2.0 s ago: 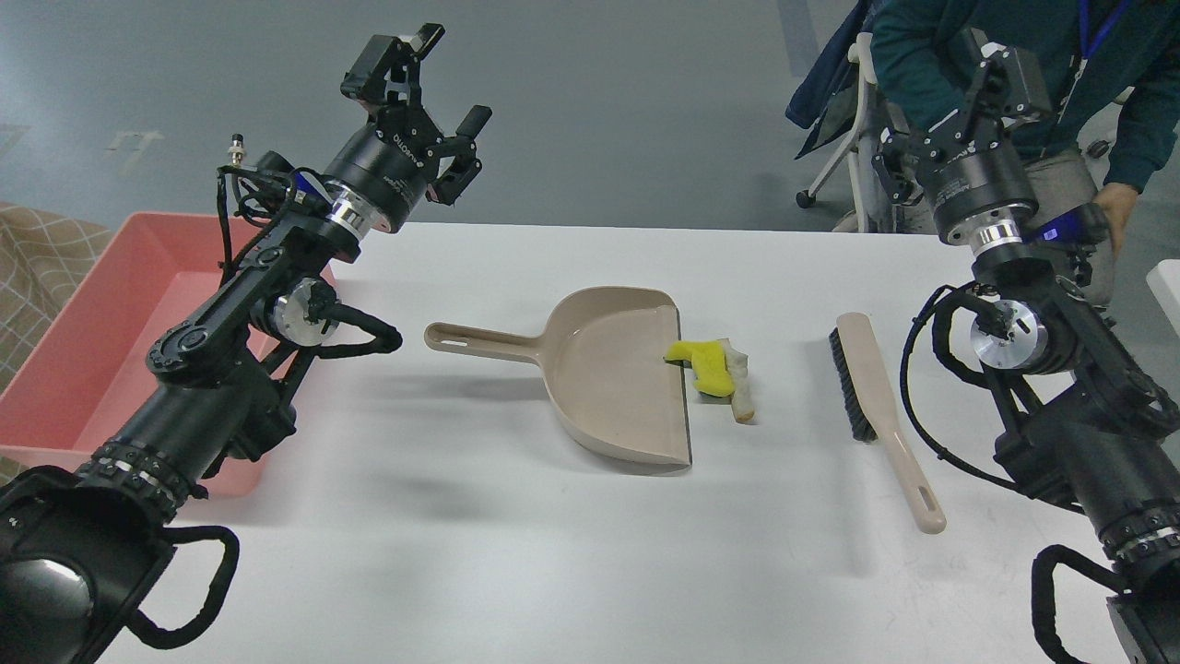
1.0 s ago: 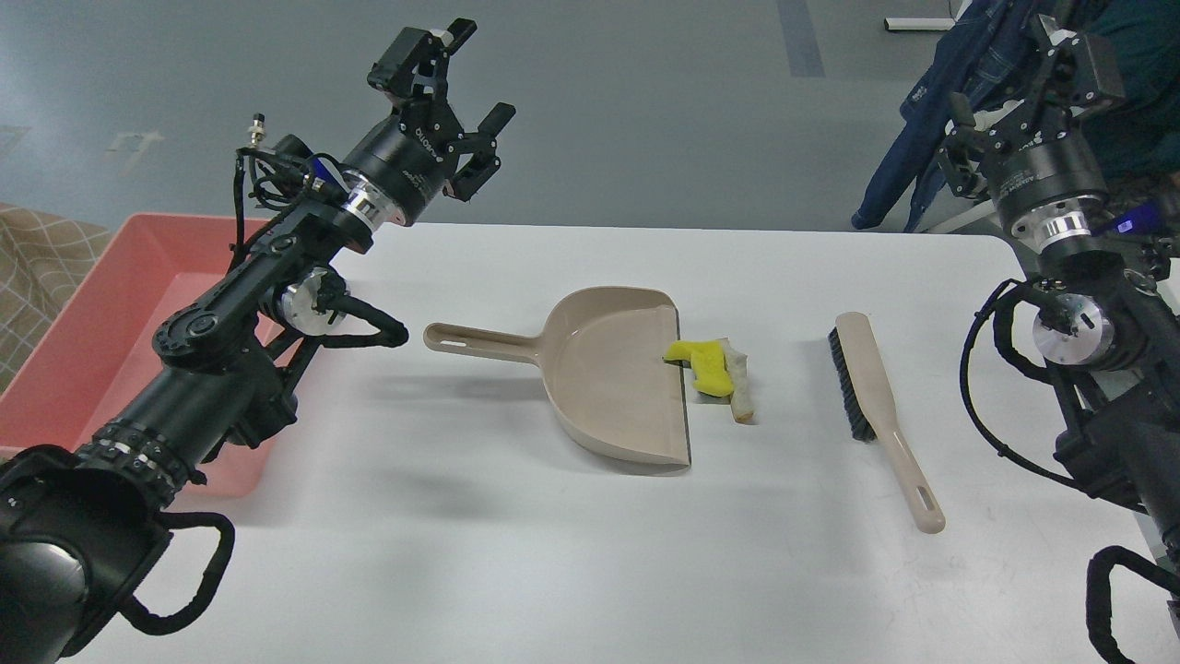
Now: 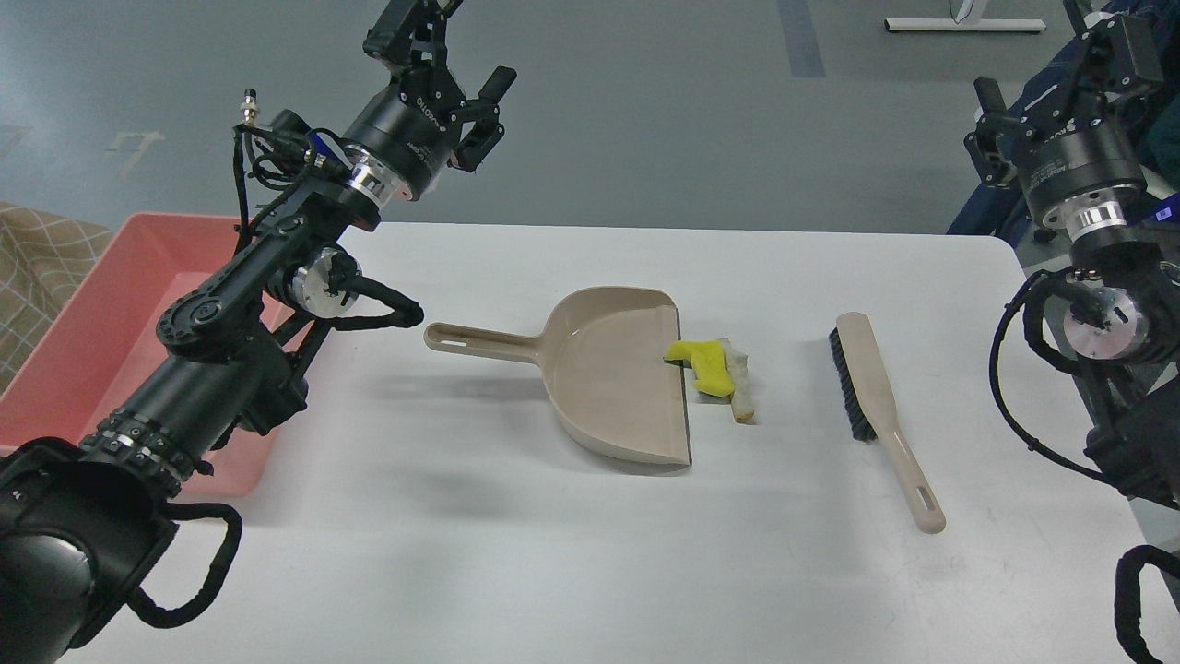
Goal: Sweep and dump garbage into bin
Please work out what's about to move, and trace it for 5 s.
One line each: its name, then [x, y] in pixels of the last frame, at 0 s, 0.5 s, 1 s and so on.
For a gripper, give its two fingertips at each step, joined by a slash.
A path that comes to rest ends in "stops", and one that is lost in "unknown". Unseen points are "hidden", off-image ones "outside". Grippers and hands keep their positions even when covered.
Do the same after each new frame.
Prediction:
robot's left gripper: outside/[507, 69] outside/[527, 78] [511, 76]/[518, 145] [510, 287]/[481, 305] [520, 363]/[484, 377] [497, 367]/[461, 391] [498, 354]/[463, 381] [497, 344]/[464, 372] [499, 342]/[466, 370] [504, 335]/[470, 364] [502, 328]/[469, 358]
robot's right gripper: [1076, 1]/[988, 75] [1070, 1]/[984, 76] [1067, 2]/[981, 76] [1058, 6]/[974, 80] [1056, 13]/[973, 86] [1059, 10]/[975, 83] [1057, 13]/[974, 86] stops

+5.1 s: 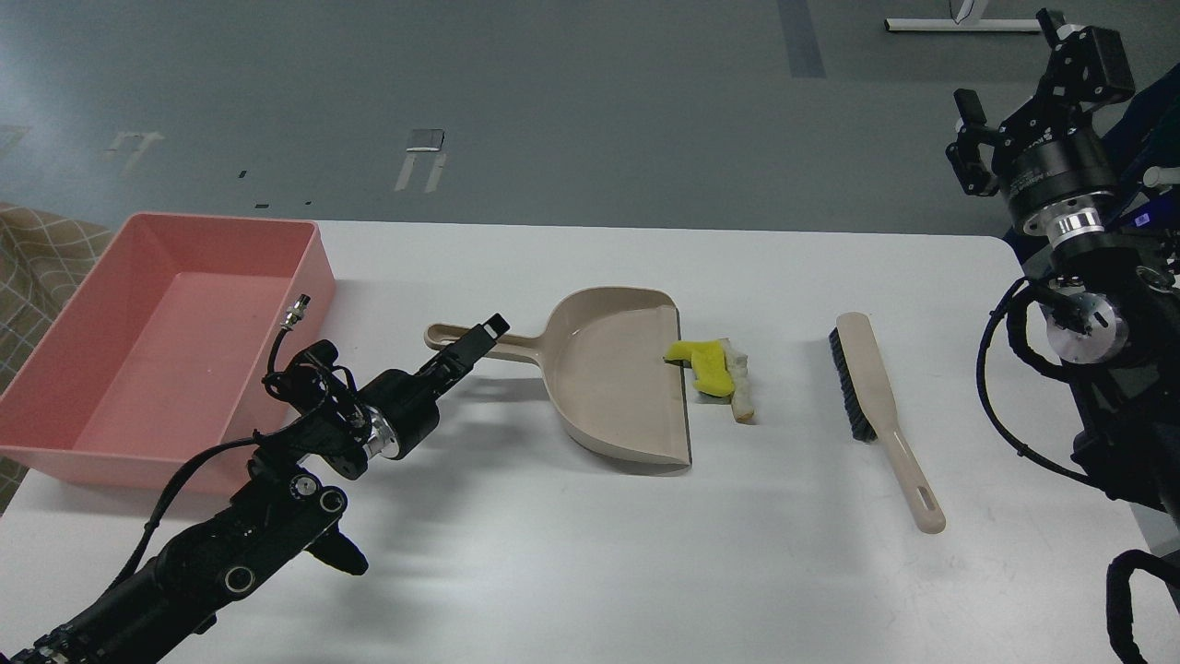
robot's left gripper: [502, 325]/[469, 354] [497, 329]/[480, 346] [493, 339]/[493, 339] [499, 312]/[499, 312] [501, 311]/[501, 311] stops
robot's right gripper: [1049, 14]/[967, 87] [1049, 18]/[969, 90] [1050, 16]/[970, 89] [1055, 17]/[974, 90] [1025, 49]/[1000, 128] [1029, 328]/[1078, 363] [973, 415]/[1034, 435] [918, 437]/[978, 453] [888, 440]/[931, 452] [870, 443]/[907, 454] [871, 450]/[897, 458]

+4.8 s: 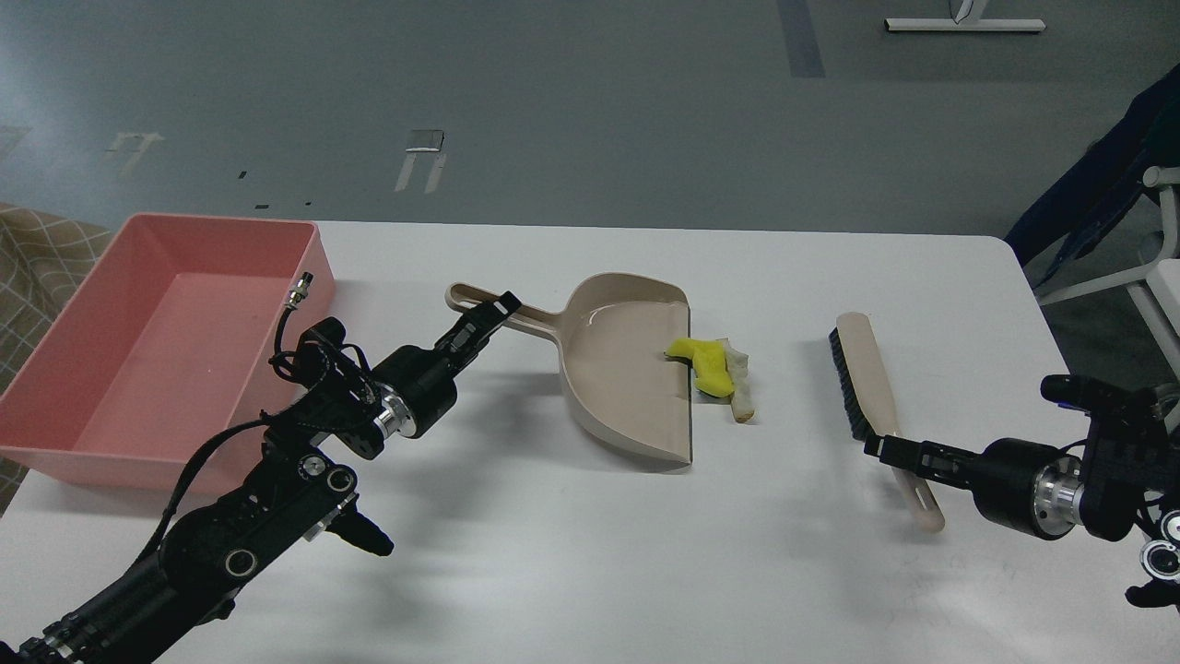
beige dustpan: [610, 356] [610, 356] [610, 356] [616, 356] [616, 356] [614, 356] [614, 356] [616, 356] [618, 356] [620, 357] [599, 325]
beige hand brush with black bristles: [879, 409] [883, 411] [920, 400] [957, 402] [909, 426] [829, 399] [773, 395] [720, 386] [682, 373] [700, 344] [772, 336]
yellow sponge piece: [704, 365] [704, 365] [704, 365] [704, 365] [704, 365] [704, 365] [701, 364] [657, 353] [626, 340] [623, 336] [601, 305]
triangular bread slice: [737, 380] [737, 380] [737, 380] [737, 380] [737, 380] [737, 380] [733, 378] [691, 373] [661, 366] [659, 365] [640, 332]
robot's left gripper: [510, 307]/[510, 307] [509, 307]/[509, 307] [510, 306]/[510, 306] [516, 303]/[516, 303] [516, 303]/[516, 303] [513, 302]/[513, 302] [513, 303]/[513, 303] [517, 303]/[517, 303] [519, 303]/[519, 303] [520, 302]/[520, 302] [516, 278]/[516, 278]
robot's right gripper: [868, 447]/[901, 456] [881, 458]/[881, 458] [892, 447]/[892, 447] [924, 450]/[924, 450] [880, 475]/[880, 475] [809, 451]/[809, 451] [756, 448]/[756, 448] [681, 439]/[681, 439] [633, 426]/[633, 426] [655, 391]/[655, 391] [772, 383]/[772, 383]

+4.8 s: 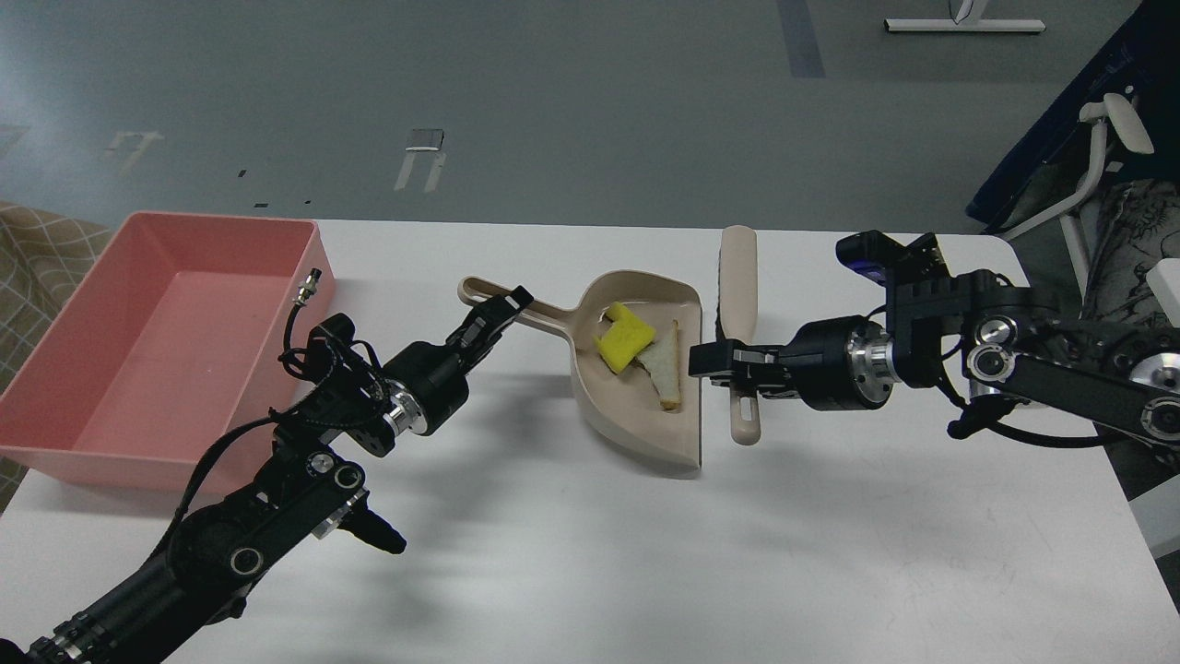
beige dustpan: [621, 356] [561, 273] [494, 190] [326, 191] [126, 188] [58, 243] [48, 272] [46, 246] [151, 156] [399, 167] [565, 290]
beige hand brush with black bristles: [739, 326] [825, 351] [905, 375] [903, 381] [902, 385] [897, 388] [896, 389] [894, 390] [888, 393] [887, 398] [892, 402]
yellow sponge piece: [625, 336] [560, 255] [487, 173] [322, 174] [112, 167] [59, 219] [159, 285] [239, 332] [251, 345] stops
triangular bread slice: [662, 365] [603, 278] [536, 190] [377, 191] [176, 185] [115, 248] [179, 326] [228, 368] stops
robot's left gripper: [522, 300]/[522, 300] [489, 235]/[489, 235] [341, 148]/[341, 148] [148, 148]/[148, 148] outside outside outside outside outside [244, 83]/[244, 83] [471, 233]/[471, 233]
robot's right gripper: [716, 377]/[716, 377] [847, 410]/[847, 410] [866, 425]/[866, 425] [865, 429]/[865, 429] [865, 434]/[865, 434] [859, 440]/[859, 440] [858, 439]/[858, 439] [858, 440]/[858, 440] [848, 443]/[848, 443] [853, 450]/[853, 450] [857, 455]/[857, 455]

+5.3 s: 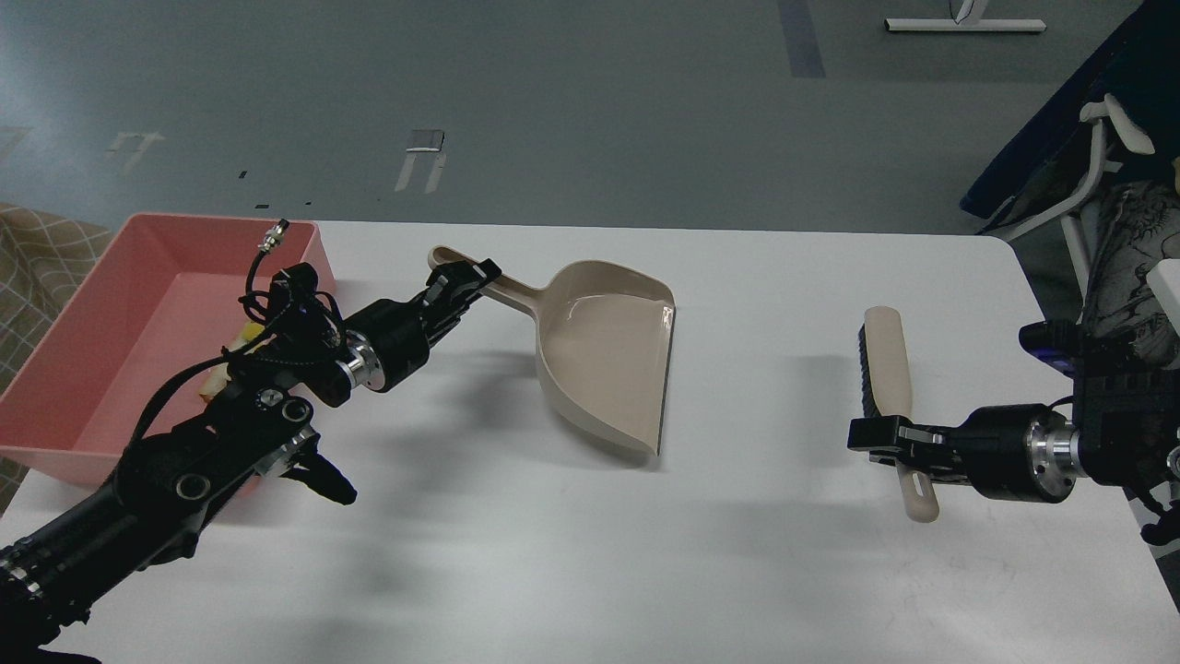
beige dustpan: [592, 343] [603, 356] [608, 361] [601, 373] stops
beige hand brush with black bristles: [892, 402] [892, 402] [892, 402] [887, 403] [882, 410] [891, 413] [876, 415] [854, 417] [835, 421] [808, 428] [808, 428]
robot's left gripper: [490, 275]/[490, 275] [503, 287]/[501, 290] [511, 268]/[489, 313] [500, 308]/[477, 352] [500, 335]/[478, 379] [496, 328]/[475, 372] [498, 326]/[477, 370] [499, 324]/[478, 368] [500, 320]/[479, 363] [491, 320]/[469, 362] [408, 287]/[398, 335]
robot's right gripper: [858, 455]/[858, 455] [858, 454]/[858, 454] [857, 455]/[857, 455] [851, 453]/[851, 453] [847, 461]/[847, 461] [854, 462]/[854, 462] [842, 457]/[854, 464] [841, 454]/[857, 464] [838, 442]/[876, 466] [862, 404]/[914, 439] [904, 316]/[950, 362]

